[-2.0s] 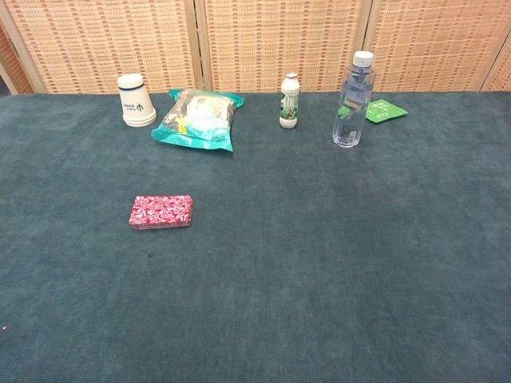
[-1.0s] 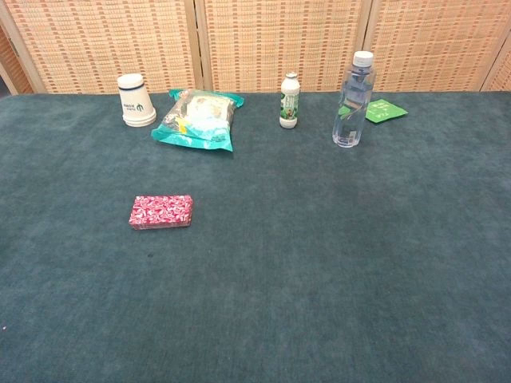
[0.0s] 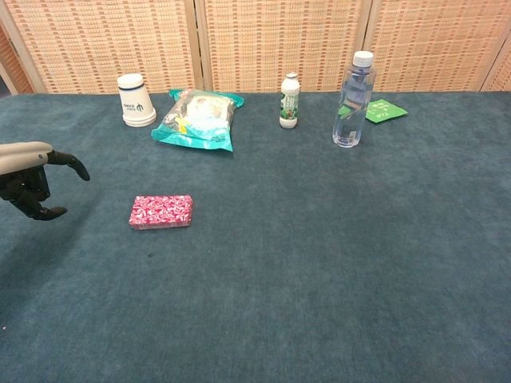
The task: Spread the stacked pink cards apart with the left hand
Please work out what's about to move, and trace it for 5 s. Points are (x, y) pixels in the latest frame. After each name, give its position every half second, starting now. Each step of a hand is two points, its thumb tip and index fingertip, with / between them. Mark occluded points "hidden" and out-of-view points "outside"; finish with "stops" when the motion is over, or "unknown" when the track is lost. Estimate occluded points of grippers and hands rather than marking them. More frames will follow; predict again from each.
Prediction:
pink patterned card packet: (161, 210) (161, 210) (161, 210) (161, 210) (161, 210) (161, 210) (155, 208) (125, 197) (82, 203) (61, 215) (61, 216)
left robot hand: (65, 210)/(88, 180) (108, 215)/(117, 183) (135, 224)/(141, 187) (150, 229)/(152, 190) (162, 229)/(162, 190) (163, 228)/(164, 195) (153, 225)/(156, 195) (123, 214)/(128, 183) (78, 220)/(86, 189) (56, 231)/(67, 200) (67, 227)/(81, 181)

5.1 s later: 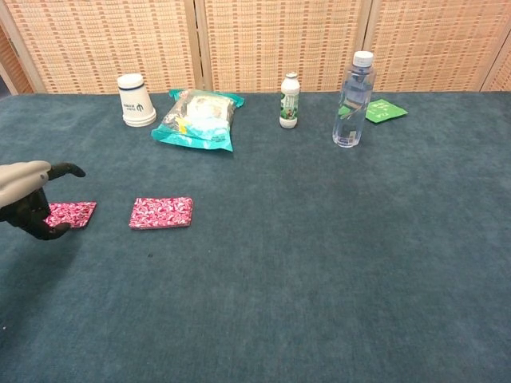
pink patterned card packet: (161, 213) (161, 213) (161, 213) (161, 213) (161, 214) (162, 215) (161, 211) (162, 213) (152, 208) (101, 218) (43, 240)
left robot hand: (69, 226)/(84, 176) (137, 238)/(148, 191) (153, 233)/(159, 191) (157, 231)/(163, 197) (159, 229)/(165, 199) (161, 228)/(166, 199) (161, 230)/(166, 191) (162, 231)/(166, 197) (151, 226)/(156, 195) (98, 237)/(107, 202) (39, 259)/(51, 221)

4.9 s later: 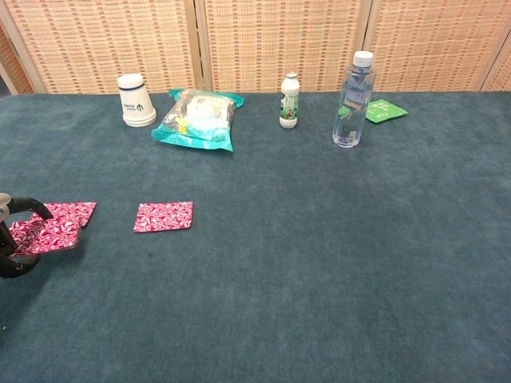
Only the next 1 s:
pink patterned card packet: (42, 237) (47, 251) (50, 255)
left robot hand: (39, 256)/(51, 218) (38, 271)/(52, 232) (28, 248)/(46, 204)

